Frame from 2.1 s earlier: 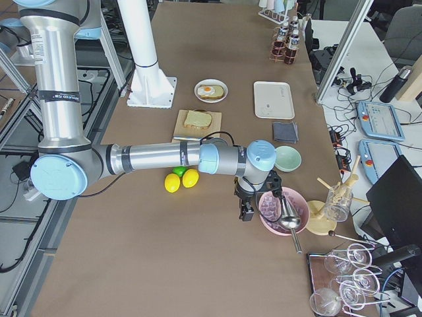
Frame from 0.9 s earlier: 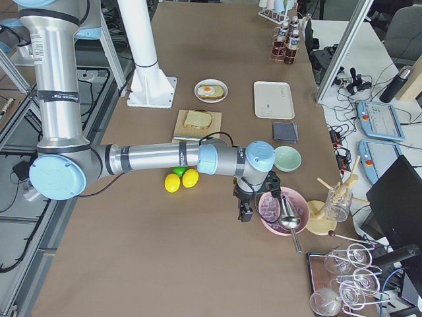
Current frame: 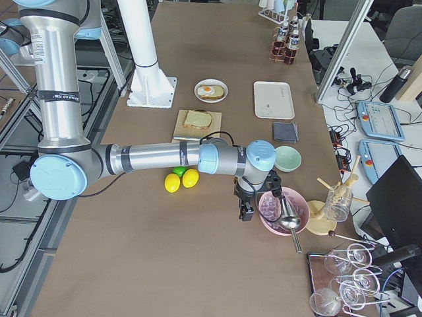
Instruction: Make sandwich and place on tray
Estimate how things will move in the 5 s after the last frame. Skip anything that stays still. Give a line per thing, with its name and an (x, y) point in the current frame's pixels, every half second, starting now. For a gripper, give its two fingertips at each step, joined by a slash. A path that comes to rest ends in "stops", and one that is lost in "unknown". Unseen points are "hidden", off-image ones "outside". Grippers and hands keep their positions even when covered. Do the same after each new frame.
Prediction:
robot's left gripper: outside outside outside outside outside outside outside outside outside outside/(252, 2) (256, 3)/(251, 6)
robot's right gripper: (237, 195)/(242, 217) (237, 195)/(243, 217) (238, 194)/(243, 216) (238, 194)/(243, 216) (238, 194)/(243, 216) (238, 194)/(243, 216) (239, 190)/(245, 212) (245, 176)/(254, 197) (254, 168)/(265, 187) (258, 154)/(266, 175) (258, 125)/(264, 144)

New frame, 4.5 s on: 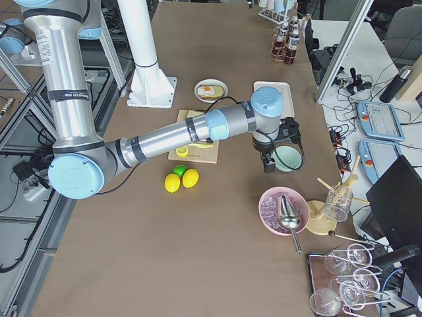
bread slice: (198, 120) (198, 120) (198, 120) (198, 120) (198, 120) (198, 120) (198, 120) (198, 119) (199, 115) (200, 110) (203, 97)
robot's left gripper: outside/(252, 3) (256, 3)/(251, 6) (256, 3)/(251, 7) (255, 6)/(251, 9) (254, 8)/(251, 12) stops
robot's right gripper: (259, 152)/(267, 172) (258, 123)/(263, 142) (250, 107)/(253, 125) (235, 96)/(236, 113) (214, 98)/(213, 114) (201, 111)/(199, 126) (199, 118)/(197, 132) (197, 122)/(196, 130) (196, 123)/(196, 125) (198, 114)/(198, 115) (203, 93)/(202, 94)

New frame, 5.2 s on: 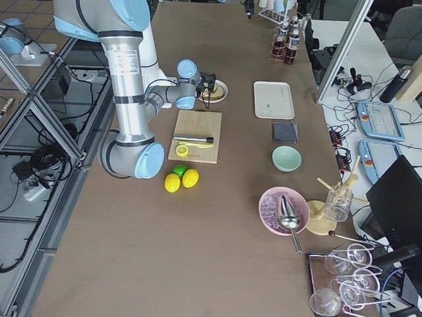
robot's left gripper: (254, 11)/(251, 15) (254, 11)/(251, 15) (254, 12)/(251, 16) (254, 13)/(251, 17) (254, 13)/(251, 17) (254, 15)/(251, 19) (251, 23)/(249, 26) (244, 38)/(242, 41) (233, 54)/(232, 57) (223, 68)/(223, 70) (216, 75)/(215, 77)
robot's right gripper: (202, 90)/(202, 91) (202, 86)/(202, 87) (206, 87)/(205, 89) (208, 89)/(207, 90) (209, 86)/(207, 92) (212, 78)/(210, 93) (223, 77)/(219, 92) (237, 90)/(234, 105) (246, 116)/(246, 132) (253, 131)/(254, 147) (254, 134)/(255, 151)

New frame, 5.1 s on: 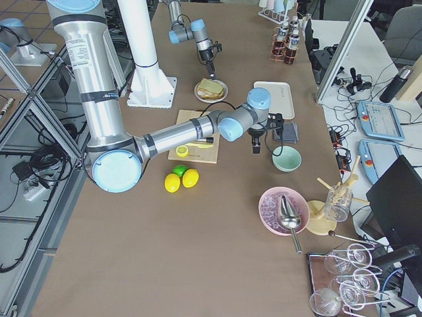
bread slice: (210, 87) (209, 87) (208, 87) (207, 87) (215, 82) (230, 78) (249, 79) (267, 81) (273, 85) (277, 89) (275, 92)
white plate with egg toast: (211, 91) (210, 91) (210, 91) (209, 91) (217, 87) (231, 82) (249, 84) (267, 85) (273, 89) (278, 93) (275, 96)
robot's left gripper: (216, 75)/(215, 77) (214, 78)/(214, 80) (212, 79)/(211, 81) (211, 80)/(211, 80) (215, 75)/(215, 75) (228, 70)/(228, 71) (241, 77)/(241, 77) (259, 77)/(260, 77) (267, 80)/(268, 80) (268, 83)/(268, 83) (266, 85)/(266, 85)

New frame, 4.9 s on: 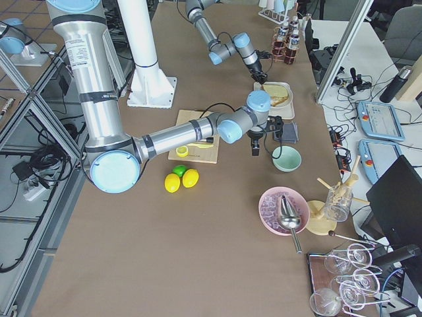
robot's left gripper: (266, 85)/(266, 85) (264, 85)/(266, 86) (265, 79)/(272, 81) (270, 63)/(276, 66) (273, 49)/(277, 53) (275, 36)/(278, 40) (270, 17)/(270, 19) (265, 3)/(263, 6) outside outside outside
robot's right gripper: (253, 137)/(254, 154) (254, 137)/(255, 154) (254, 136)/(255, 153) (259, 134)/(260, 152) (265, 137)/(266, 155) (267, 140)/(268, 158) (267, 150)/(269, 169) (266, 169)/(270, 190) (258, 196)/(264, 218) (239, 208)/(242, 232) (229, 213)/(231, 237)

